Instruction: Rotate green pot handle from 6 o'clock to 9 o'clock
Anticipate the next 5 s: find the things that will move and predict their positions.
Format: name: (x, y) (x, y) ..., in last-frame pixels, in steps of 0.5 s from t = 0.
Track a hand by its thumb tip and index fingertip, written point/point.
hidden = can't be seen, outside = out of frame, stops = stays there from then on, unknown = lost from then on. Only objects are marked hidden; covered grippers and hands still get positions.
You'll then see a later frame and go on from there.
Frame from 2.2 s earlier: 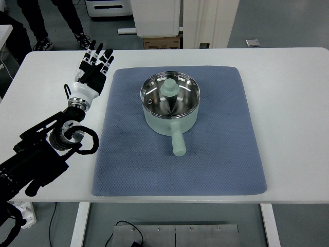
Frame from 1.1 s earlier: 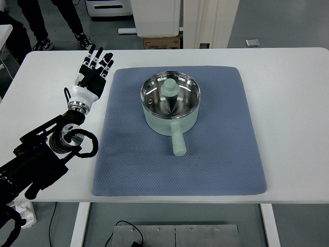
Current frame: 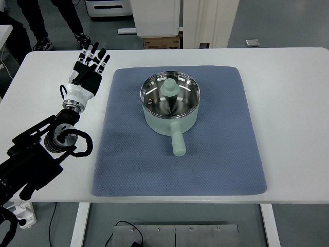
black and white robot hand: (96, 65)/(88, 43) (105, 50)/(87, 33) (112, 34)/(95, 10) (137, 32)/(127, 0) (163, 75)/(182, 21) (170, 118)/(217, 66) (168, 143)/(223, 113) (156, 160)/(211, 144) (147, 167)/(202, 157) (136, 170)/(189, 165) (122, 164)/(174, 163)

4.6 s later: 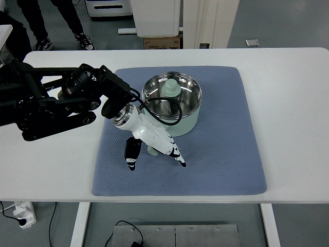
green pot with glass lid: (170, 107) (167, 107) (163, 105) (161, 102) stops
black and white robot hand: (133, 170)/(186, 166) (120, 162)/(170, 162) (102, 151)/(152, 152) (87, 139)/(134, 141) (81, 132)/(128, 132) (92, 142)/(141, 141) (114, 150)/(166, 141) (164, 124)/(216, 85) (157, 54)/(168, 10) (133, 38)/(123, 6) (110, 39)/(92, 21)

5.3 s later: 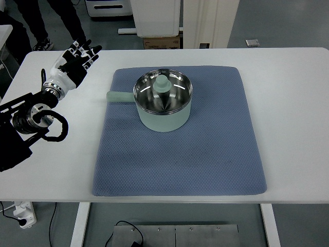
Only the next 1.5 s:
black and white robot hand: (101, 47)/(82, 36) (97, 48)/(81, 43) (107, 54)/(93, 49) (107, 56)/(94, 51)

